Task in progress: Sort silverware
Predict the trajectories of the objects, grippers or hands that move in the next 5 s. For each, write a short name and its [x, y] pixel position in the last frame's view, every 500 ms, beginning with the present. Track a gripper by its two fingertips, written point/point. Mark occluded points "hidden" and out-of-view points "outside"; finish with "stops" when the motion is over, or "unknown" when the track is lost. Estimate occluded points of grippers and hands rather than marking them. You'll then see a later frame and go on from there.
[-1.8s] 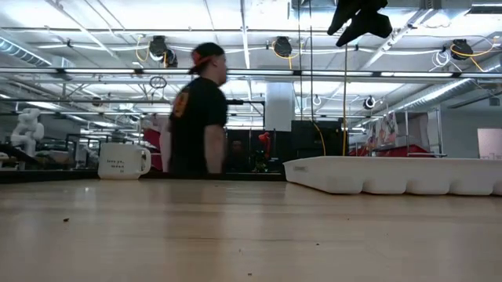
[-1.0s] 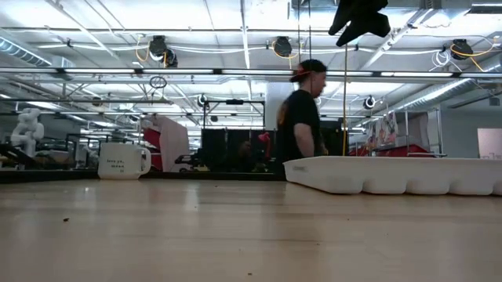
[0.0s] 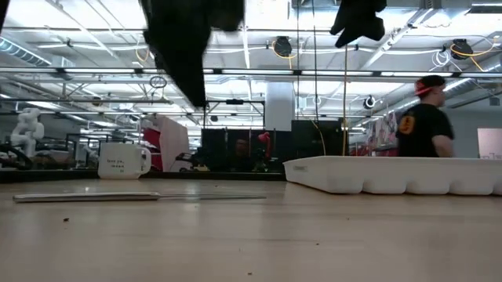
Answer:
silver table knife: [140, 197] [140, 197] [140, 197] [140, 197] [162, 197] [181, 197] [185, 197] [185, 197] [185, 197] [186, 197] [201, 182]
robot's left gripper: [200, 113]/[200, 113] [46, 47]/[42, 39] [118, 161]/[116, 155] [131, 200]/[123, 205] [133, 230]/[132, 231] [170, 180]/[170, 180] [125, 61]/[125, 61] outside outside outside outside
robot's right gripper: [332, 35]/[337, 46] [306, 79]/[307, 86] [308, 97]/[307, 103] [313, 96]/[312, 102] [317, 98]/[316, 103] [320, 78]/[319, 85] [313, 51]/[312, 60] [211, 66]/[210, 79] [160, 164]/[163, 166] [192, 215]/[194, 209] [210, 244]/[210, 243]

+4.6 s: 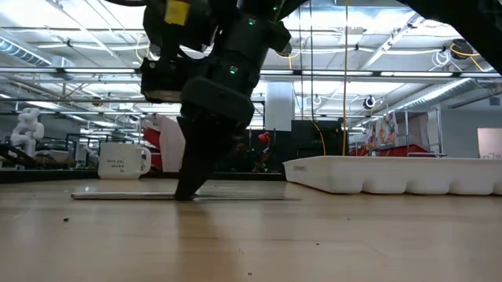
silver table knife: [187, 197] [204, 179] [222, 160] [253, 139] [291, 102] [310, 93] [343, 133] [337, 142] hidden hidden hidden
robot's left gripper: outside outside outside outside [55, 4]/outside [55, 4]/outside [79, 3]/outside [83, 2]/outside [84, 3]/outside [94, 2]/outside outside
robot's right gripper: [205, 234]/[205, 226] [209, 241]/[209, 241] [207, 166]/[207, 166] [266, 137]/[266, 137] [297, 95]/[297, 95] [315, 88]/[315, 88] [345, 118]/[345, 118] [334, 128]/[334, 128] [329, 158]/[329, 158] [324, 156]/[316, 154] [355, 13]/[354, 14]

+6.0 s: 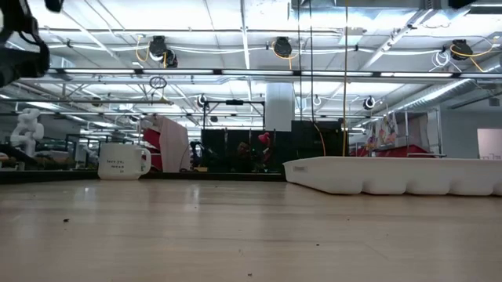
robot's left gripper: outside [79, 31]/[77, 25] [73, 57]/[70, 52] outside outside outside outside [72, 9]/[65, 2] [75, 13]/[69, 7] [96, 43]/[91, 37] [106, 36]/[102, 31]
robot's right gripper: outside outside [448, 0]/[446, 1] [450, 8]/[448, 9] [449, 9]/[448, 10] outside outside [481, 15]/[478, 15] [494, 22]/[492, 23] [407, 72]/[406, 72] [421, 63]/[420, 63]

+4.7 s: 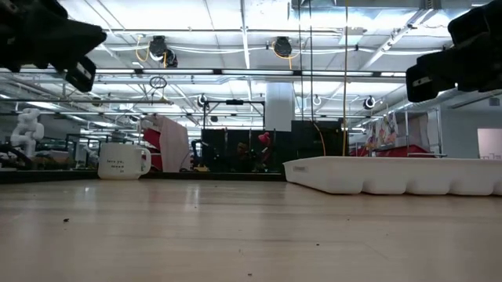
robot's left gripper: [104, 36]/[100, 31] [104, 37]/[99, 32] [124, 64]/[121, 60] stops

